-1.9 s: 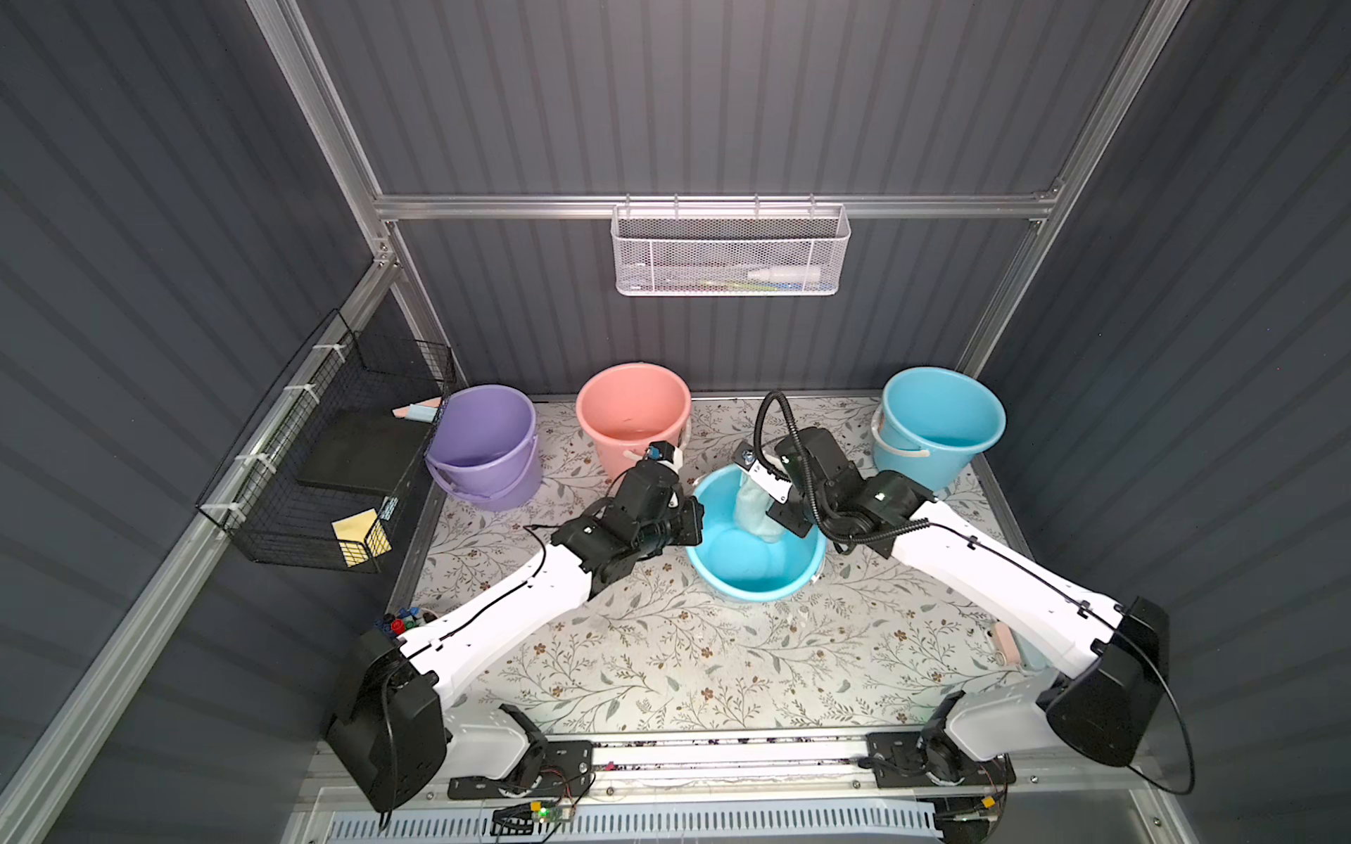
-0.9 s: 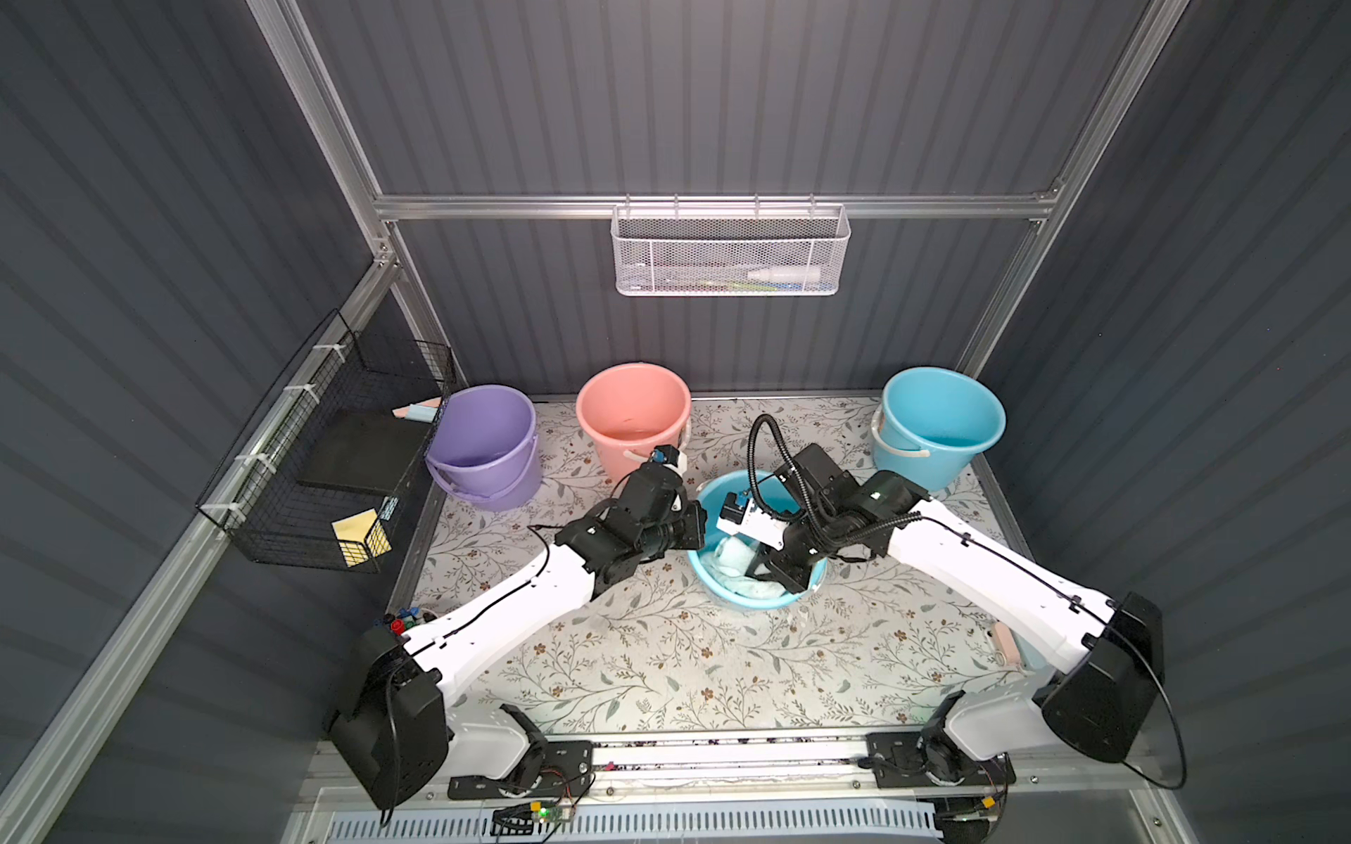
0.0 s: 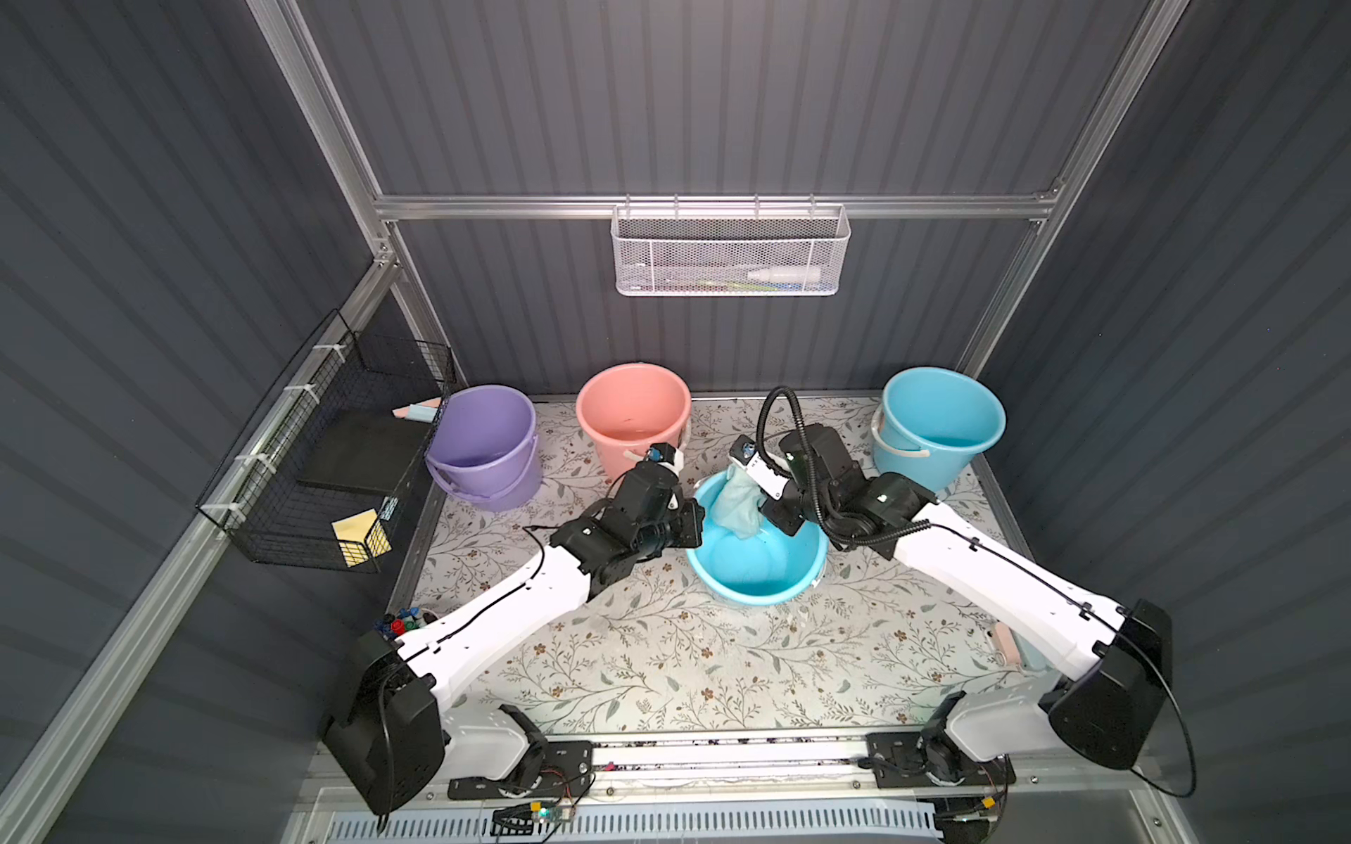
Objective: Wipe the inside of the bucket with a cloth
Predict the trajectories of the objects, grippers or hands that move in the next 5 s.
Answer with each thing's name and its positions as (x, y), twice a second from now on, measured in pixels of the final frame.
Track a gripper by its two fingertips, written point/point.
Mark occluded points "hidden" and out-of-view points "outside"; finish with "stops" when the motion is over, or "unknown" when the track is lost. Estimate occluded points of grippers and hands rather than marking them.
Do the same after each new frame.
blue bucket with label: (756, 540) (758, 538) (761, 535) (781, 491) (795, 439) (775, 406) stops
mint green cloth: (739, 502) (792, 542) (758, 558) (811, 498) (875, 436) (896, 441) (891, 441) (886, 441) (881, 442) stops
robot's left gripper: (697, 513)/(703, 513) (698, 511)/(704, 511) (701, 509)/(708, 509) (719, 484)/(725, 483) (735, 422)/(741, 420) (718, 391)/(723, 388) (724, 397)/(729, 394) (718, 394)/(735, 385) (706, 360)/(725, 349) (615, 394)/(635, 378) (563, 412)/(582, 394)
robot's right gripper: (762, 487)/(764, 484) (820, 524)/(822, 522) (777, 581)/(778, 579) (763, 508)/(765, 506) (918, 444)/(922, 444) (922, 451)/(926, 451) (915, 452)/(918, 452) (914, 452)/(918, 453) (905, 453)/(909, 454) (894, 455)/(898, 455) (891, 456)/(894, 456)

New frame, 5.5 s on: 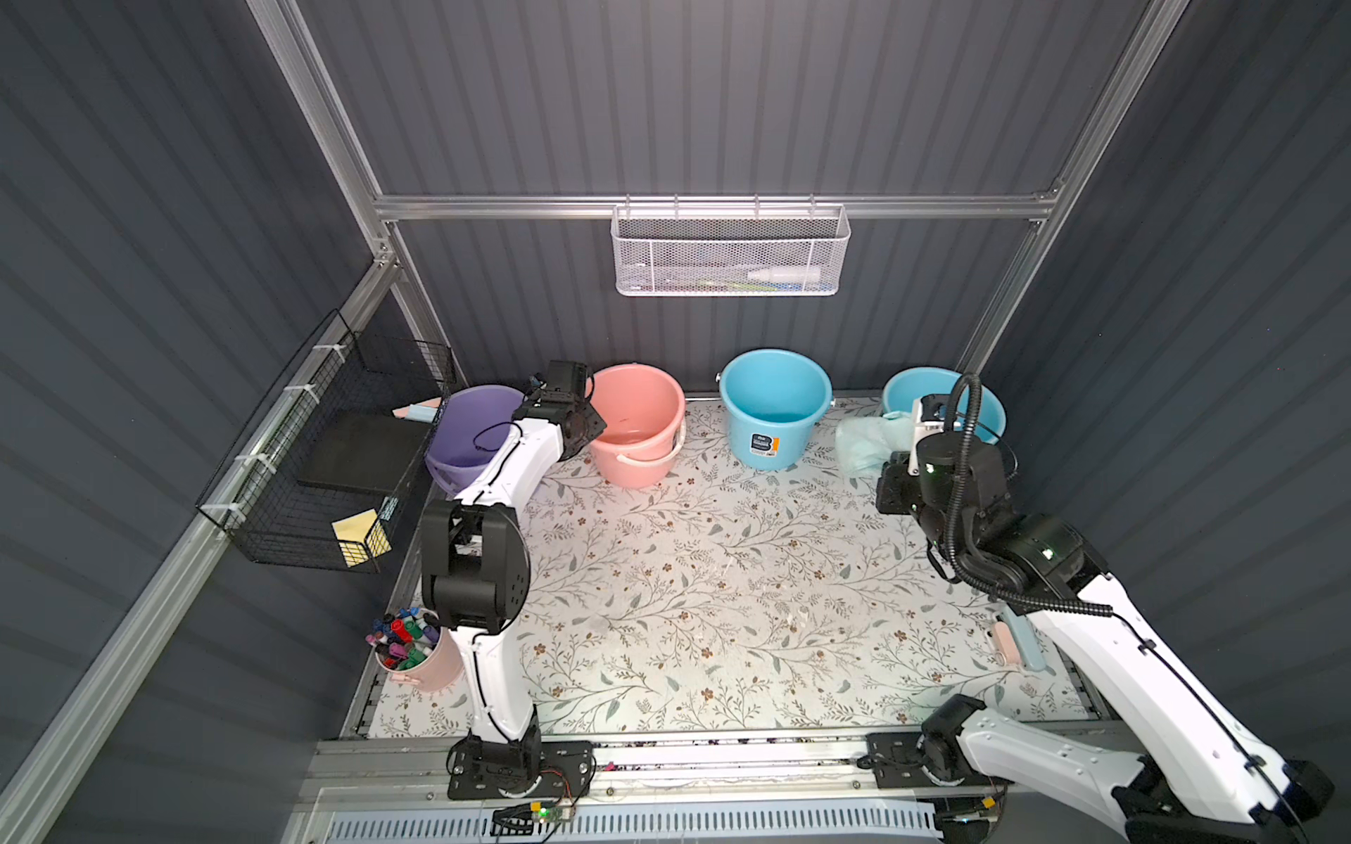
pink bucket: (633, 424) (635, 434) (665, 461) (719, 498) (742, 523) (755, 538) (755, 539) (761, 542) (765, 549) stops
mint green cloth: (870, 445) (862, 448) (830, 456) (789, 481) (768, 527) (750, 554) (741, 555) (741, 563) (744, 574) stops
robot's left gripper: (574, 437)/(587, 427) (578, 433)/(582, 430) (606, 441)/(612, 439) (672, 473)/(677, 472) (705, 501)/(710, 502) (705, 513)/(711, 513) (704, 513)/(710, 513) (706, 507)/(712, 507) (712, 506)/(718, 507) (715, 519)/(722, 520) (708, 523)/(715, 524)
robot's right gripper: (894, 456)/(897, 456) (891, 458)/(895, 458) (853, 463)/(856, 462) (811, 464)/(813, 463) (794, 525)/(795, 522) (760, 548)/(761, 546) (747, 560)/(749, 558) (751, 549)/(752, 548) (778, 535)/(779, 533) (786, 582)/(787, 580) (739, 594)/(741, 593)

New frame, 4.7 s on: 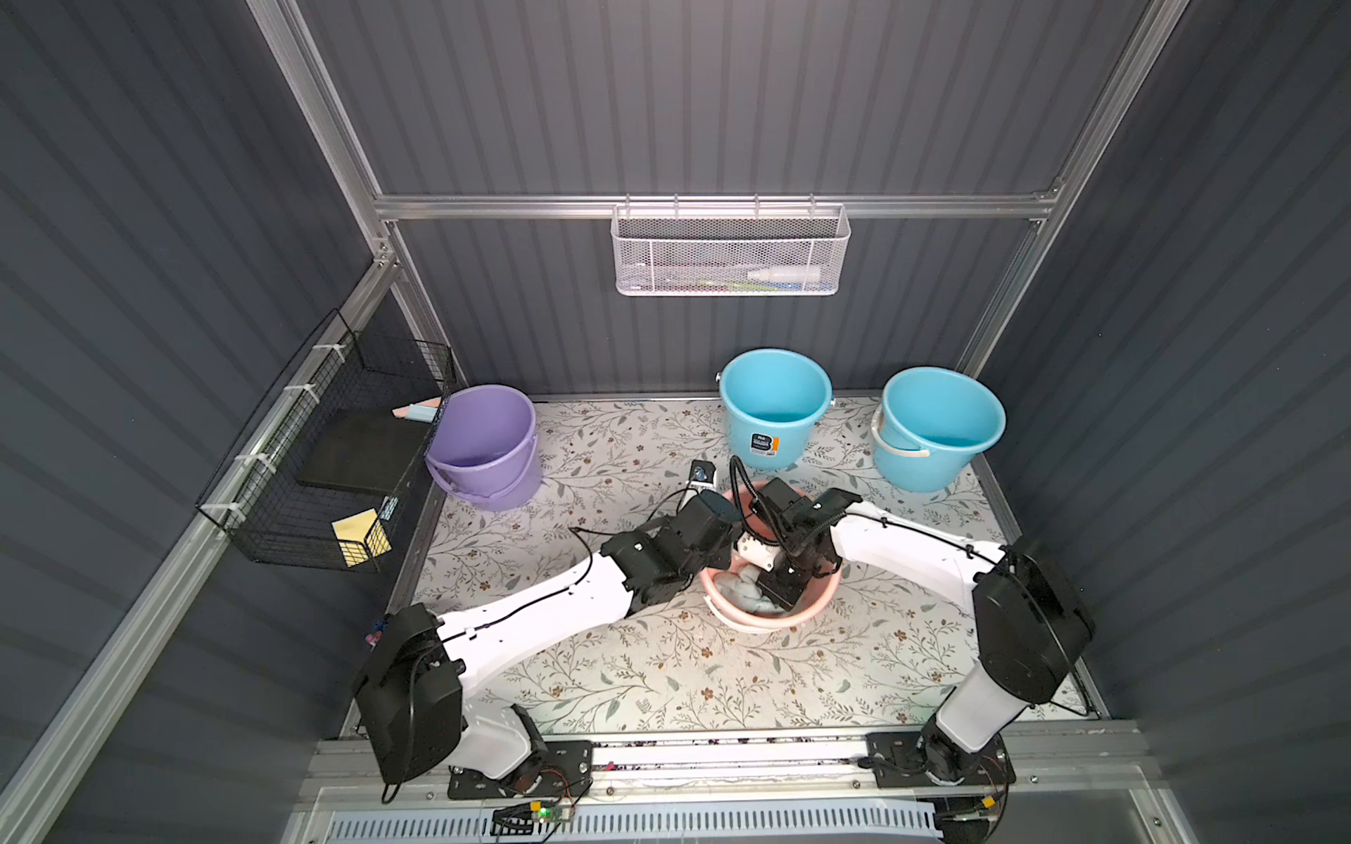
mint green cloth: (747, 589) (743, 569) (740, 551) (743, 540) (754, 568) (754, 598) (748, 581) (753, 566) (771, 567) (773, 586) (767, 601)
robot's right gripper: (769, 600)/(770, 598) (732, 579)/(734, 577) (733, 543)/(735, 542) (768, 523)/(770, 521) (795, 564)/(796, 561) (762, 615)/(763, 612) (744, 587)/(746, 585) (750, 553)/(752, 551) (775, 533)/(777, 531) (802, 548)/(804, 546) (790, 595)/(791, 593)

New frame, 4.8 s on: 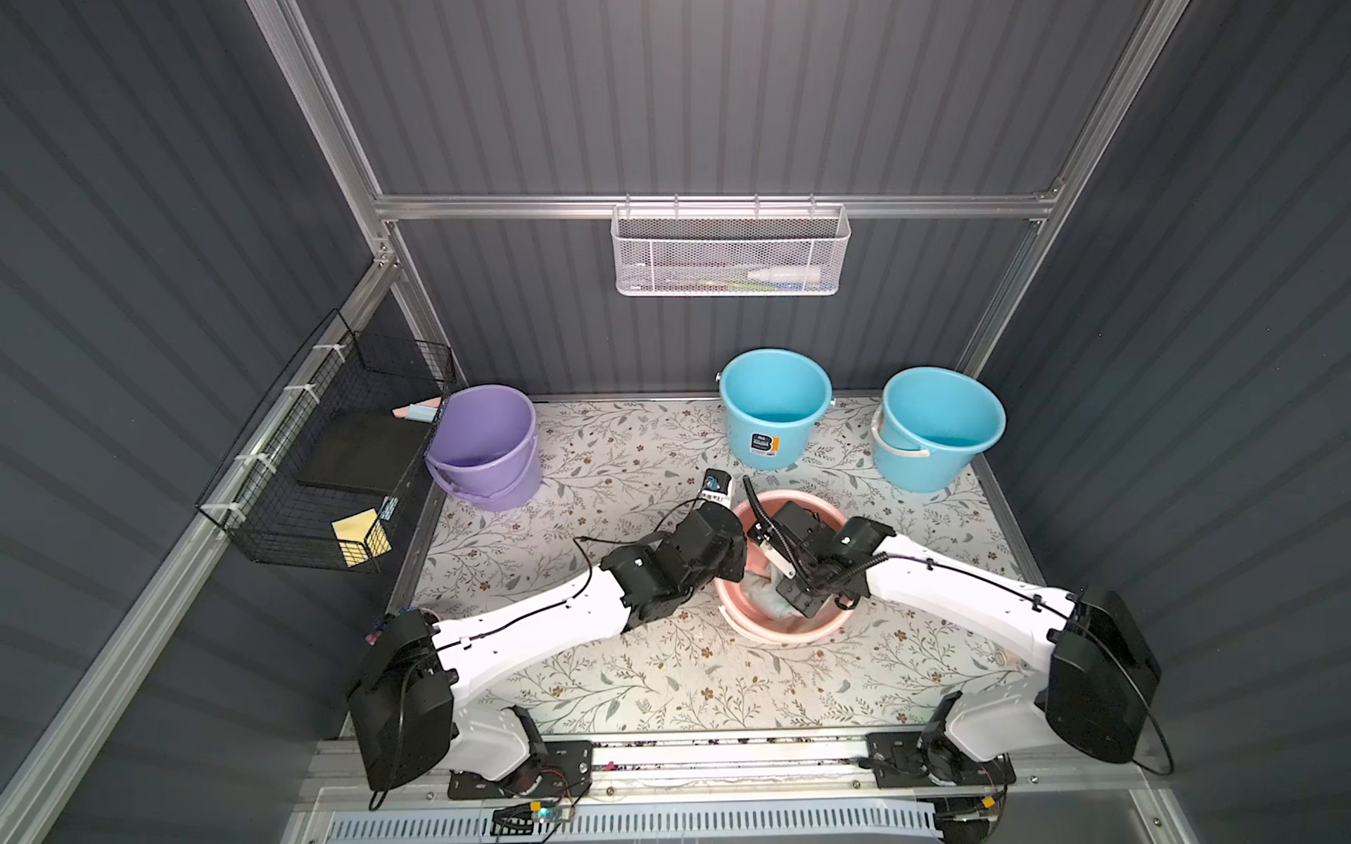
mint green cloth: (773, 597) (765, 591) (782, 554) (787, 527) (789, 518) (781, 517) (787, 532) (773, 541) (755, 537) (765, 568) (786, 578)
robot's right gripper: (801, 584)/(803, 582) (760, 595)/(762, 593) (797, 553)/(799, 552) (816, 518)/(818, 515) (789, 527)/(790, 524) (773, 526)/(774, 523) (809, 523)/(810, 521) (799, 532)/(800, 529) (778, 521)/(779, 519) (791, 558)/(793, 556) (820, 558)/(822, 556)

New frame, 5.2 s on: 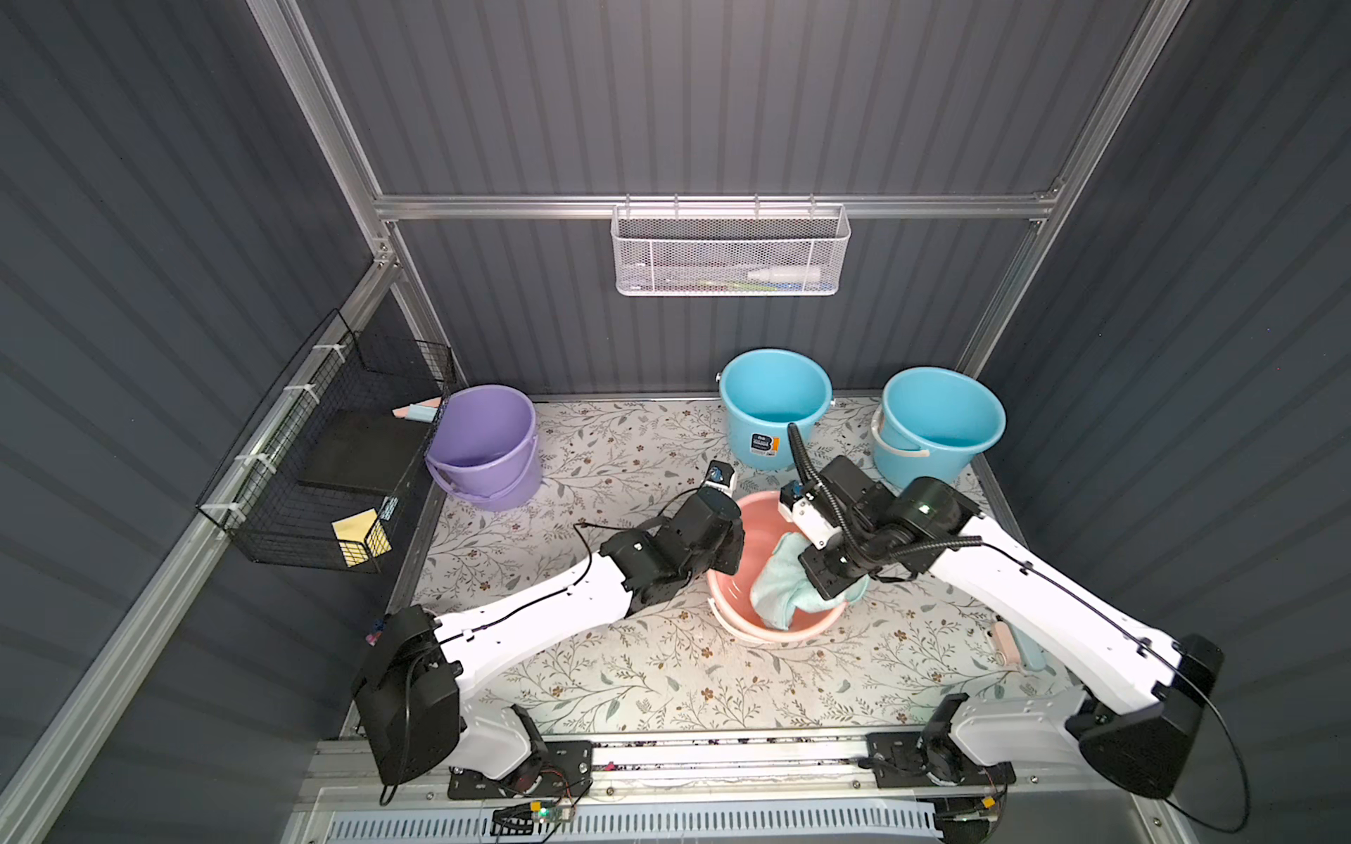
mint green cloth: (794, 582) (783, 590) (770, 589) (776, 587) (781, 592) (770, 596) (769, 590) (774, 582) (762, 584) stops
robot's right gripper: (810, 574)/(813, 572) (792, 589)/(794, 587) (770, 585)/(772, 584) (791, 581)/(794, 580) (772, 600)/(775, 599) (766, 602)/(769, 602) (768, 588)/(771, 588) (779, 583)/(781, 583) (751, 579)/(753, 580) stops

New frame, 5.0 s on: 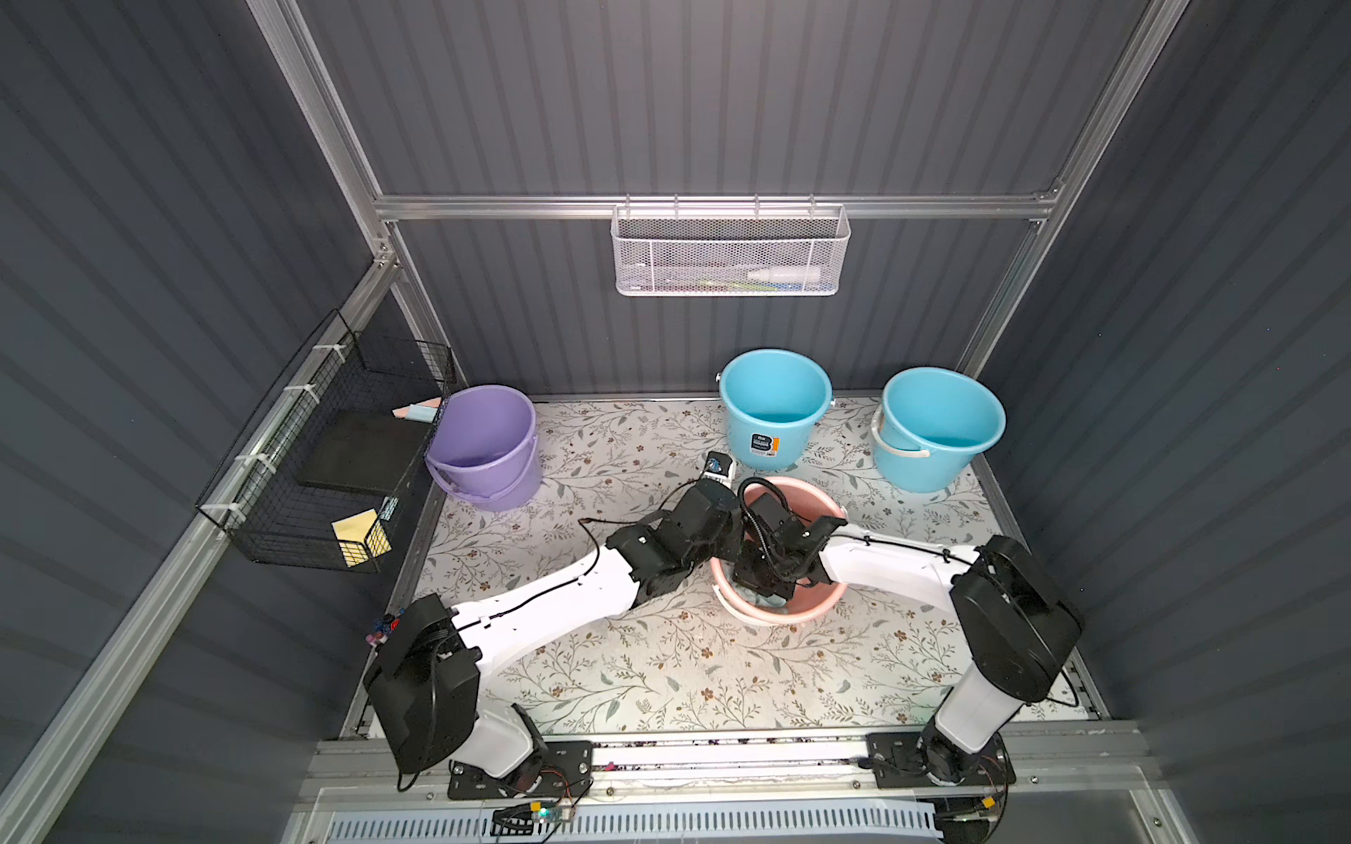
mint green cloth: (762, 589) (761, 588) (758, 583) (752, 577) (752, 577) (758, 580) (780, 527) (775, 519) (810, 559) (793, 599) (749, 574)
robot's right gripper: (744, 580)/(746, 581) (745, 573)/(747, 575) (743, 561)/(744, 563) (737, 545)/(738, 548) (733, 550)/(734, 552) (745, 550)/(747, 552) (782, 527)/(784, 528) (778, 511)/(779, 509) (831, 540)/(832, 537) (810, 617)/(810, 614) (752, 556)/(754, 553)

